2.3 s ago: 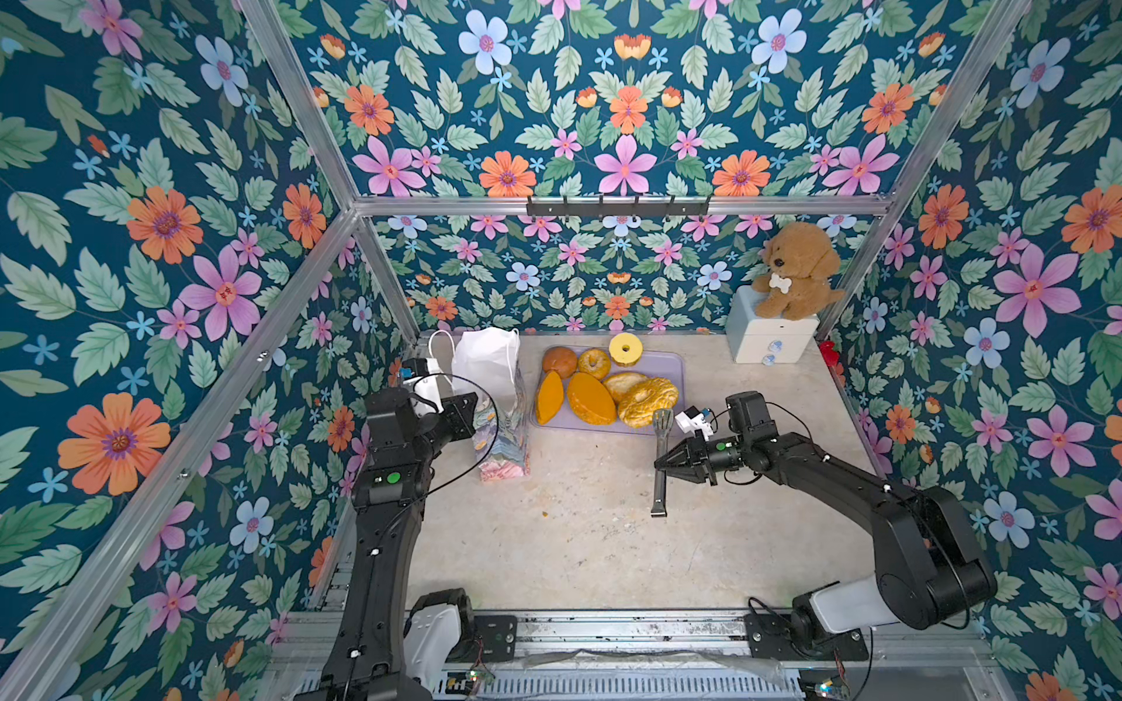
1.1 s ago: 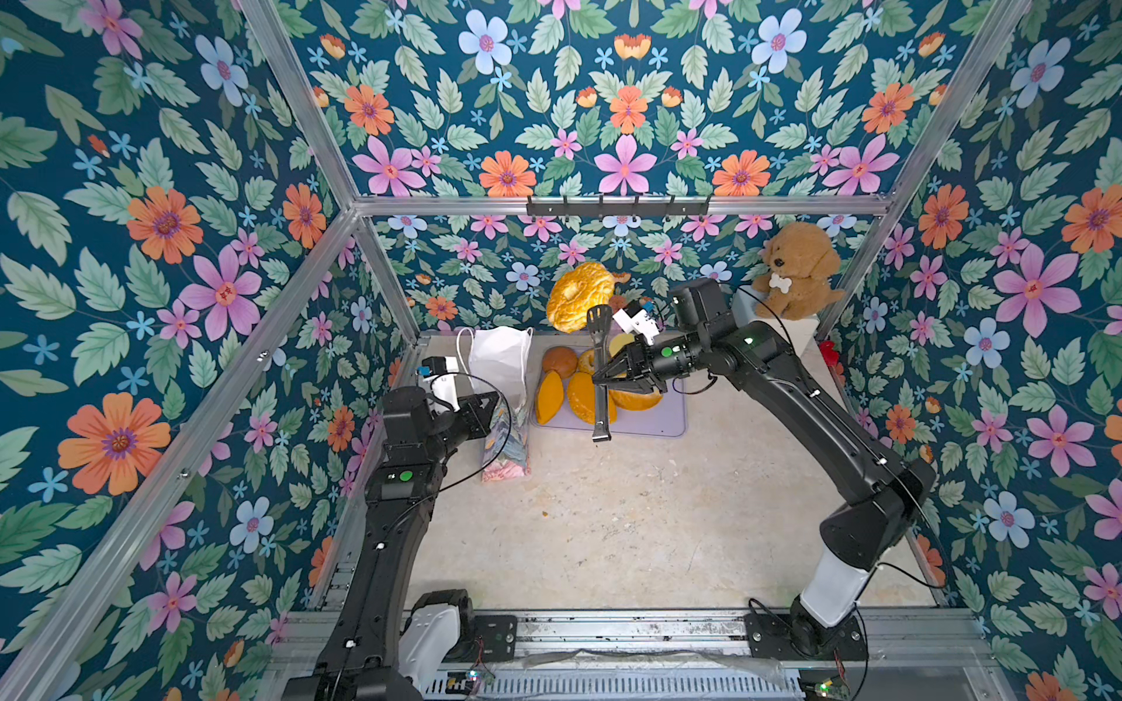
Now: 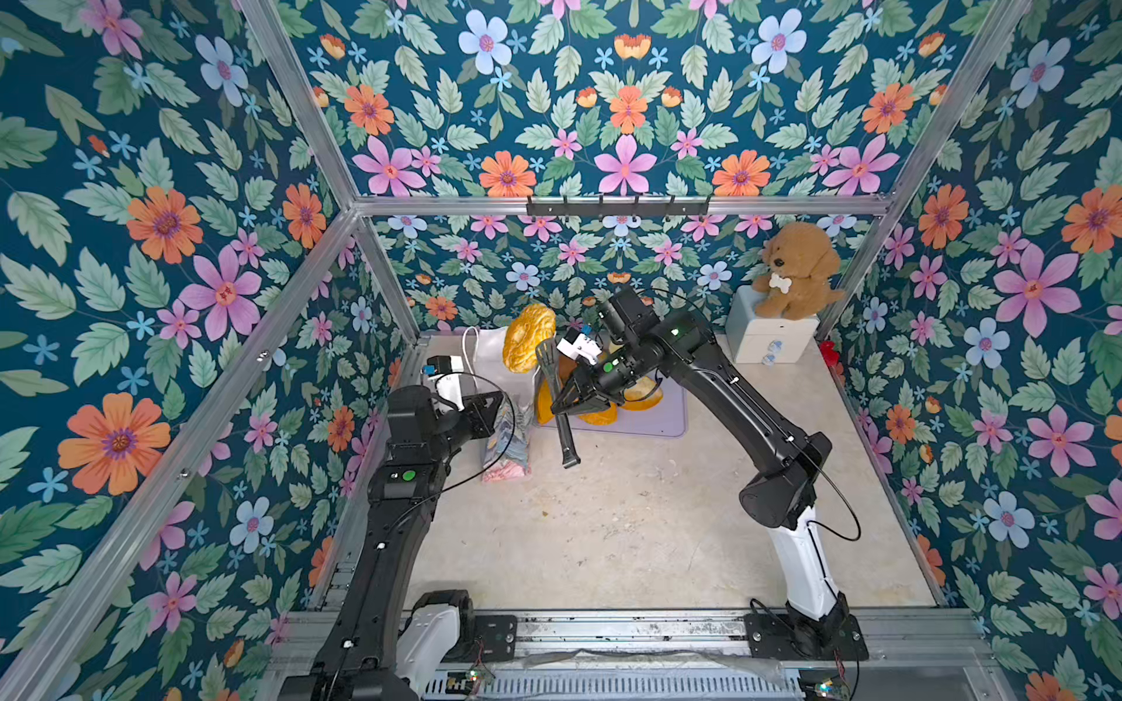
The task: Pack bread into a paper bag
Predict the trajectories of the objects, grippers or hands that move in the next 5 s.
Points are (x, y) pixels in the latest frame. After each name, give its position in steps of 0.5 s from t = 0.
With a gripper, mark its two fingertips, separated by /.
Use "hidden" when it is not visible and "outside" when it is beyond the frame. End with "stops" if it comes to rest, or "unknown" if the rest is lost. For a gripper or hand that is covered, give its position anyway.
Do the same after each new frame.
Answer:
metal tongs: (558, 403) (559, 418) (557, 420) (554, 419) (550, 418) (576, 415) (614, 426) (625, 450) (628, 458) stops
golden twisted bread: (528, 336) (524, 359) (518, 366) (517, 374) (521, 386) hidden hidden hidden hidden hidden hidden
robot's right gripper: (553, 410)/(558, 412) (556, 426)/(561, 428) (551, 426)/(559, 429) (548, 422)/(557, 426) (543, 421)/(553, 427) (557, 409)/(566, 416) (612, 431)/(617, 439) (620, 452)/(624, 460) (623, 461)/(627, 470) stops

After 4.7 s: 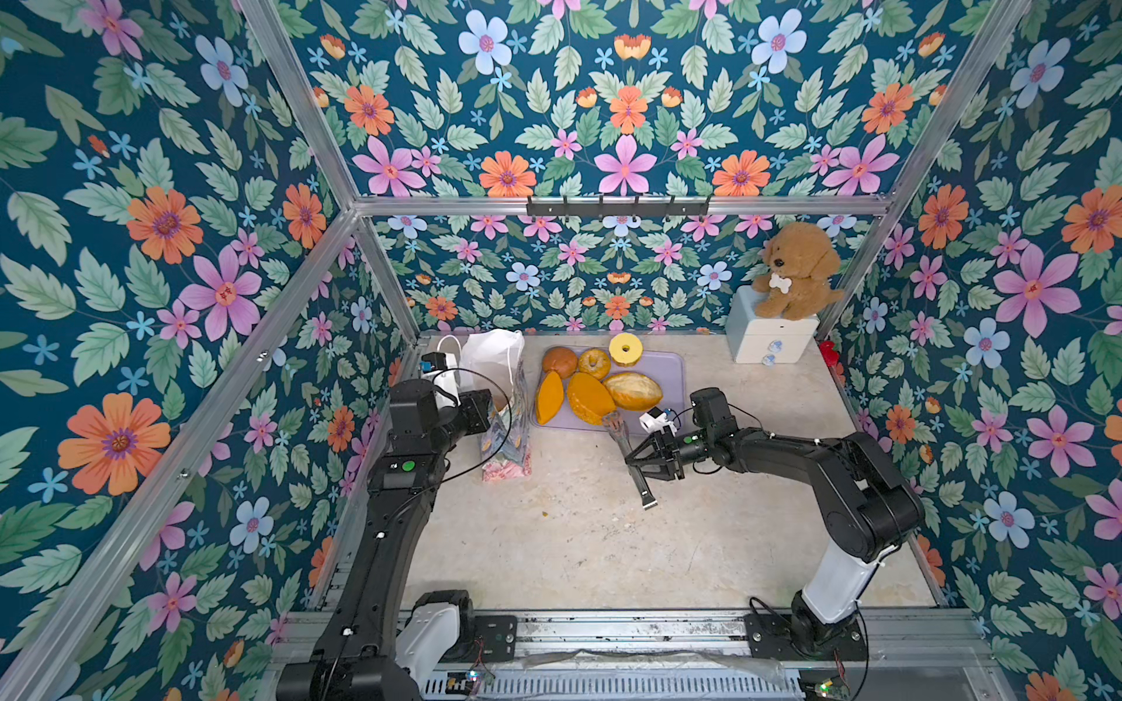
metal tongs: (631, 461) (633, 461) (631, 458) (629, 456) (626, 452) (625, 448) (623, 438) (611, 421) (593, 398) (583, 370) (572, 359)
flat orange bread: (591, 398) (591, 398) (590, 397) (589, 396) (587, 394) (587, 391) (590, 394) (569, 365) (546, 339) (533, 311) (522, 304)
robot's right gripper: (626, 461)/(629, 471) (629, 462)/(632, 473) (627, 459)/(630, 470) (624, 456)/(627, 467) (623, 451)/(625, 460) (620, 446)/(621, 452) (620, 439)/(621, 445) (605, 427)/(607, 432) (589, 399)/(592, 403) (580, 372)/(583, 376) (572, 358)/(575, 362)

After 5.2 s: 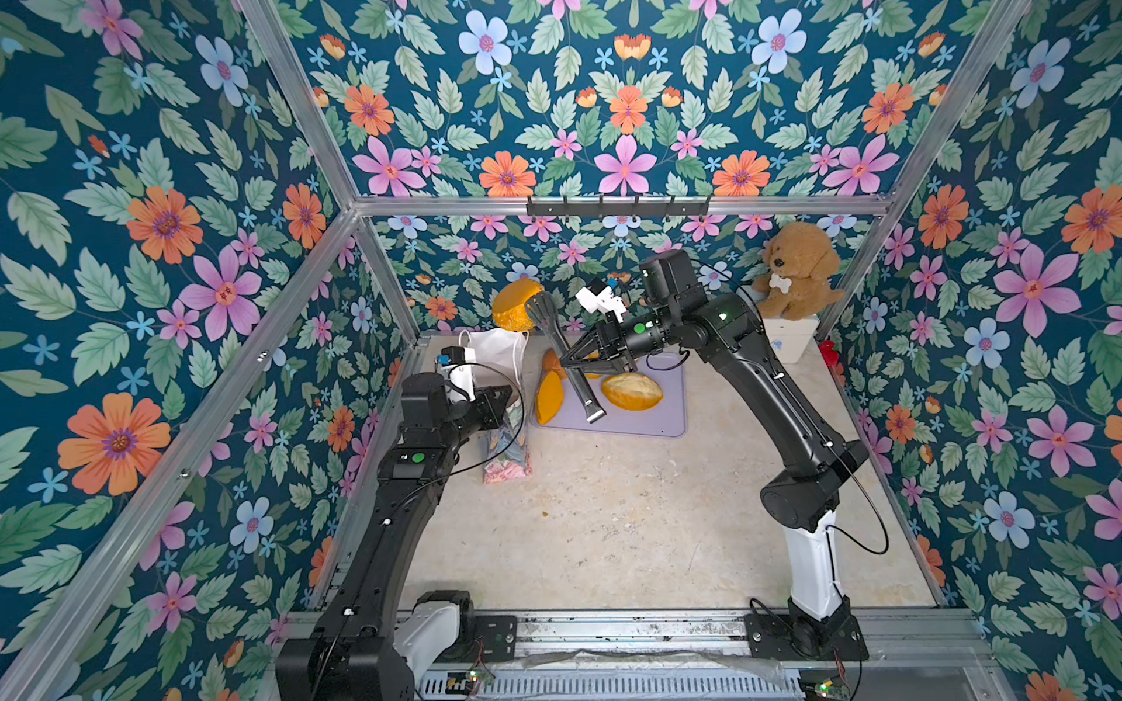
metal tongs: (566, 358) (554, 379) (559, 374) (559, 363) (559, 354) (549, 361) (555, 379) (567, 389) (577, 398) (584, 408) (581, 411)
flat orange bread: (517, 305) (494, 321) (503, 320) (508, 306) (511, 297) (501, 305) (501, 319) (506, 321) (510, 330) (514, 345) (509, 365)
robot's right gripper: (562, 361)/(566, 365) (550, 382)/(554, 386) (555, 373)/(559, 376) (555, 365)/(560, 369) (557, 355)/(561, 359) (546, 368)/(550, 372) (550, 385)/(555, 388) (562, 394)/(567, 396) (571, 401)/(577, 404) (580, 414)/(586, 416) (578, 416)/(584, 418)

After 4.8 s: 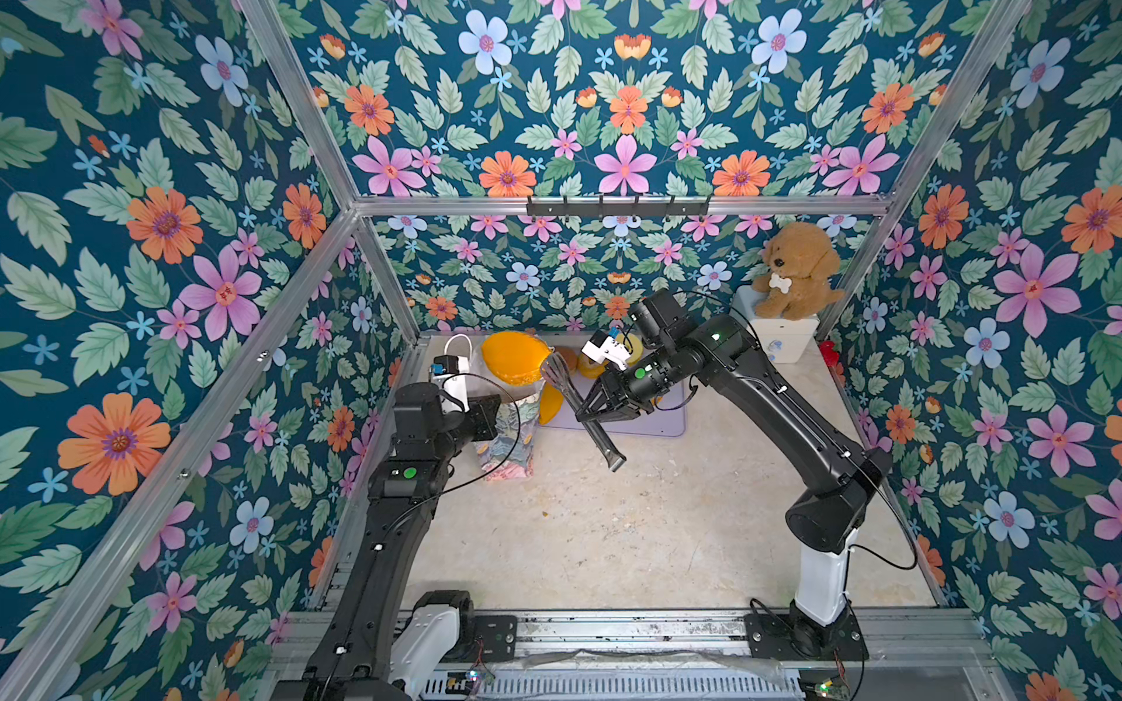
metal tongs: (582, 412) (579, 409) (587, 533) (612, 580) (611, 580) (610, 580) (614, 545) (619, 502) (625, 444) (631, 437) (637, 431)
flat orange bread: (515, 358) (499, 377) (491, 387) stops
robot's right gripper: (579, 417)/(585, 419) (573, 413)/(586, 418) (578, 410)/(593, 416) (608, 490)/(626, 492) (612, 564)/(631, 558) (609, 578)/(627, 571) (615, 572)/(619, 570) (622, 512)/(624, 511) (639, 428)/(641, 427) (655, 418)/(662, 417) (643, 422)/(660, 419)

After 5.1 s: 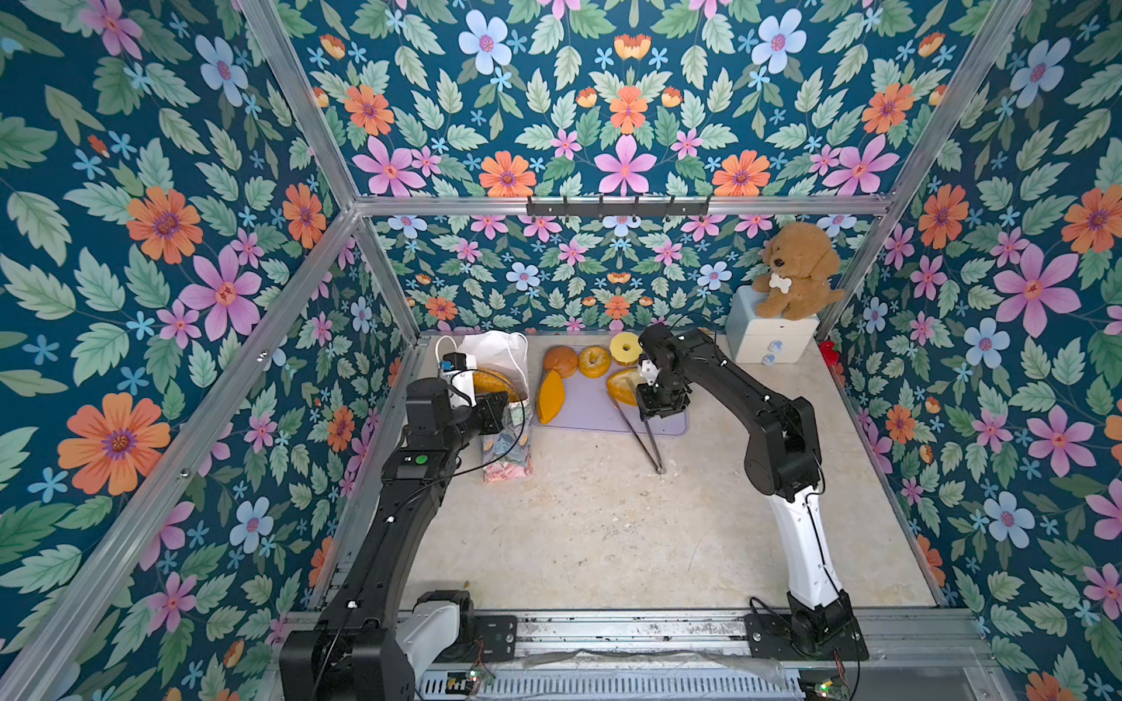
floral paper bag with white lining: (500, 405) (498, 405) (496, 405) (496, 405) (496, 405) (496, 405) (495, 405) (494, 405) (491, 392) (489, 377) (487, 370)
flat orange bread: (494, 389) (493, 387) (489, 387) (489, 387) (489, 387) (489, 387) (488, 387) (488, 387) (485, 374) (486, 359) (487, 351)
robot's left gripper: (504, 394)/(506, 394) (499, 394)/(503, 394) (494, 396)/(500, 395) (493, 398)/(499, 397) (493, 398)/(500, 396) (493, 397)/(500, 396) (493, 398)/(500, 397) (488, 398)/(495, 397) (486, 376)/(488, 375) (489, 343)/(491, 342) (466, 344)/(504, 334)
robot's right gripper: (643, 419)/(660, 416) (640, 433)/(661, 429) (642, 451)/(666, 444) (642, 454)/(665, 445) (644, 455)/(660, 447) (651, 451)/(659, 448) (657, 449)/(665, 447) (651, 451)/(660, 447) (648, 447)/(657, 444) (644, 448)/(655, 444) (635, 449)/(670, 435)

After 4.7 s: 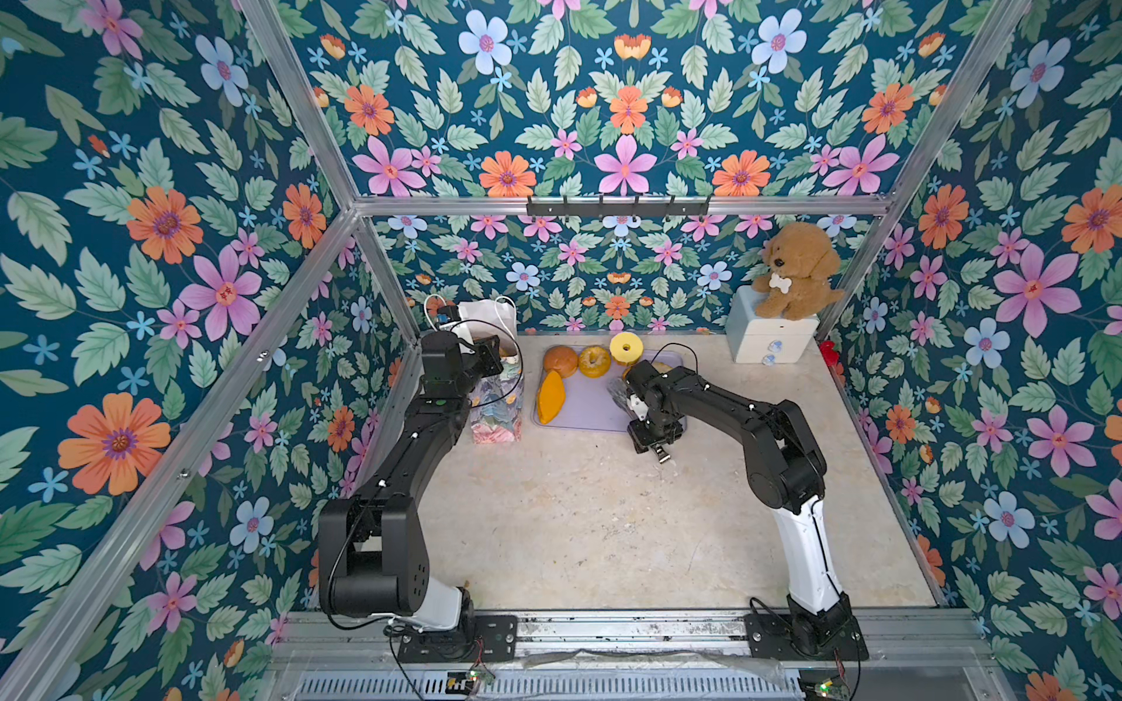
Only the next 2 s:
robot's left gripper: (489, 339)/(496, 336) (461, 344)/(500, 333) (431, 368)/(477, 354) (437, 441)/(481, 431) (450, 429)/(492, 425)
robot's right gripper: (639, 451)/(660, 443) (638, 441)/(674, 428) (671, 429)/(714, 421) (746, 447)/(793, 454) (760, 447)/(804, 457)

